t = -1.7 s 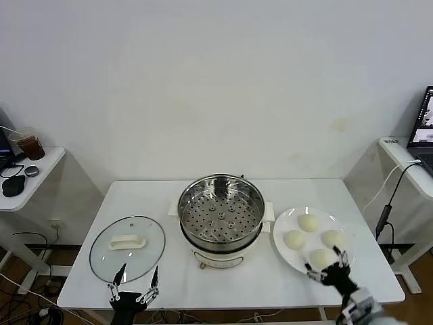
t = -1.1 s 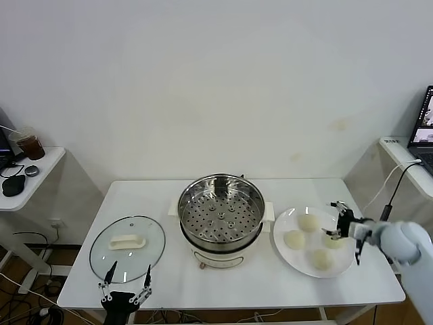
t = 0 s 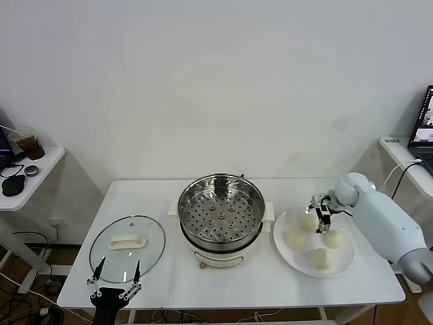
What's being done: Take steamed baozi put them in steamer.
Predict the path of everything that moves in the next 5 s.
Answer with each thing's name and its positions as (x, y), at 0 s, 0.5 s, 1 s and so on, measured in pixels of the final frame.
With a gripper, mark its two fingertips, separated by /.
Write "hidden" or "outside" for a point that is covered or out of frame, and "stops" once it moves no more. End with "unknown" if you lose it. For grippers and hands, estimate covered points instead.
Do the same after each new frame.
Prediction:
white baozi: (309, 222) (309, 217) (310, 213) (275, 190) (225, 178) (222, 191) (220, 196) stops
robot's left gripper: (105, 258)/(138, 261) (104, 258)/(137, 261) (103, 256)/(137, 260) (101, 250)/(135, 254) (92, 248)/(128, 251) (86, 249)/(123, 252) (86, 249)/(123, 252) (86, 247)/(123, 249) (85, 241)/(122, 245) (83, 241)/(120, 244) (81, 244)/(118, 247)
robot's right gripper: (307, 212)/(313, 233) (305, 215)/(309, 227) (306, 201)/(310, 212) (269, 159)/(275, 171) (214, 179)/(225, 188) (214, 194)/(227, 199) (210, 195)/(226, 199) (209, 181)/(232, 190) (272, 179)/(287, 200) (307, 210)/(317, 233) (297, 223)/(306, 245)

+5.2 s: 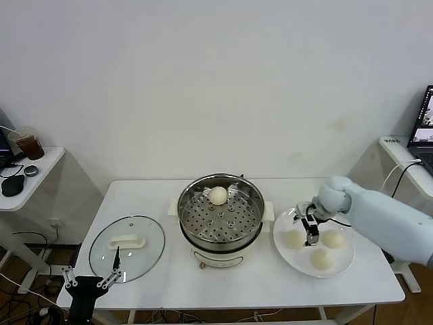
white baozi: (294, 239) (294, 239) (295, 234) (261, 218) (228, 201) (204, 204) (196, 211) stops
robot's left gripper: (80, 244)/(117, 247) (80, 244)/(117, 247) (80, 243)/(117, 246) (86, 238)/(122, 241) (85, 236)/(121, 239) (79, 236)/(116, 239) (78, 236)/(115, 238) (79, 234)/(115, 237) (86, 237)/(122, 240) (86, 241)/(122, 244) (85, 243)/(121, 246)
robot's right gripper: (292, 224)/(301, 246) (291, 230)/(297, 247) (295, 226)/(300, 237) (284, 178)/(288, 191) (226, 184)/(229, 198) (201, 202)/(202, 215) (196, 202)/(197, 220) (222, 187)/(226, 210) (294, 201)/(305, 225) (323, 234)/(335, 259) (322, 245)/(333, 270)

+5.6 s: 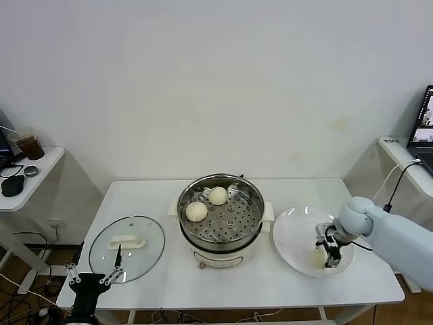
white baozi: (321, 257) (321, 251) (303, 202) (245, 195) (233, 210) (222, 225) (218, 227) stops
robot's left gripper: (83, 242)/(119, 245) (82, 241)/(118, 244) (81, 237)/(118, 240) (79, 238)/(115, 240) (74, 238)/(111, 240) (73, 238)/(110, 240) (71, 236)/(109, 238) (79, 233)/(116, 235) (84, 235)/(120, 238) (82, 237)/(118, 240) (81, 238)/(117, 241)
robot's right gripper: (315, 250)/(322, 267) (319, 243)/(323, 255) (294, 192)/(300, 205) (233, 196)/(245, 206) (211, 225)/(225, 229) (210, 230)/(228, 232) (212, 204)/(238, 212) (284, 182)/(299, 203) (329, 211)/(338, 234) (334, 223)/(343, 245) (329, 231)/(337, 250)

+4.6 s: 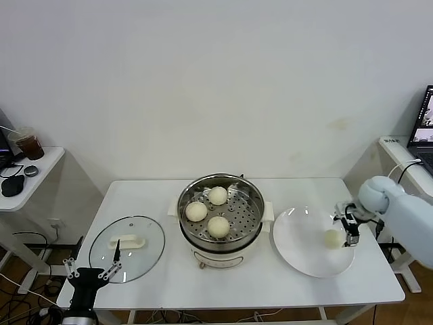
white baozi: (332, 238) (333, 236) (329, 227) (302, 194) (252, 191) (239, 206) (239, 208) stops
robot's left gripper: (82, 237)/(118, 240) (81, 238)/(117, 241) (81, 237)/(117, 240) (86, 232)/(122, 235) (83, 231)/(119, 234) (81, 231)/(118, 234) (81, 231)/(117, 234) (83, 230)/(119, 233) (82, 231)/(118, 232) (82, 232)/(118, 233) (81, 239)/(108, 249)
robot's right gripper: (333, 225)/(341, 247) (330, 231)/(336, 249) (331, 226)/(335, 237) (296, 180)/(300, 194) (247, 189)/(250, 204) (240, 202)/(242, 215) (238, 198)/(241, 217) (244, 186)/(245, 210) (250, 175)/(240, 199) (276, 179)/(254, 197) (352, 221)/(322, 225)

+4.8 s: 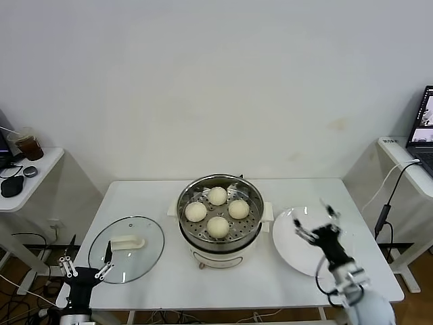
glass lid with white handle: (127, 248) (127, 248) (127, 248) (127, 248) (127, 248) (119, 248) (99, 232) (122, 210) (175, 203) (207, 202) (217, 206)
robot's left gripper: (75, 236)/(110, 241) (105, 244)/(115, 259) (119, 231)/(123, 245) (124, 225)/(125, 239) (125, 226)/(126, 234) (121, 228)/(121, 229) (96, 211)/(97, 213) (113, 184)/(114, 186) (176, 175)/(177, 178) (206, 176)/(206, 178) (218, 181)/(218, 183)
robot's right gripper: (328, 200)/(300, 210) (361, 245)/(331, 246) (362, 260)/(332, 259) (360, 266)/(330, 264) (354, 267)/(324, 267) (346, 269)/(317, 269) (335, 267)/(307, 270) (328, 265)/(300, 269) (320, 264)/(292, 269) stops

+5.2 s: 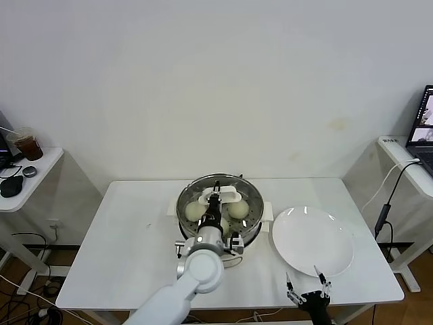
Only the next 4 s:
robot's left gripper: (218, 182)/(219, 185) (220, 184)/(220, 187) (218, 177)/(219, 191) (215, 176)/(218, 195) (213, 183)/(218, 203) (193, 194)/(208, 215) (141, 242)/(173, 253) (109, 283)/(141, 283) (101, 296)/(133, 294)
robot's right gripper: (317, 265)/(290, 271) (316, 266)/(289, 272) (315, 266)/(288, 272) (315, 266)/(287, 273) (313, 267)/(286, 273) (313, 266)/(285, 273) (312, 267)/(285, 275) (311, 272)/(284, 280) (314, 273)/(287, 281)

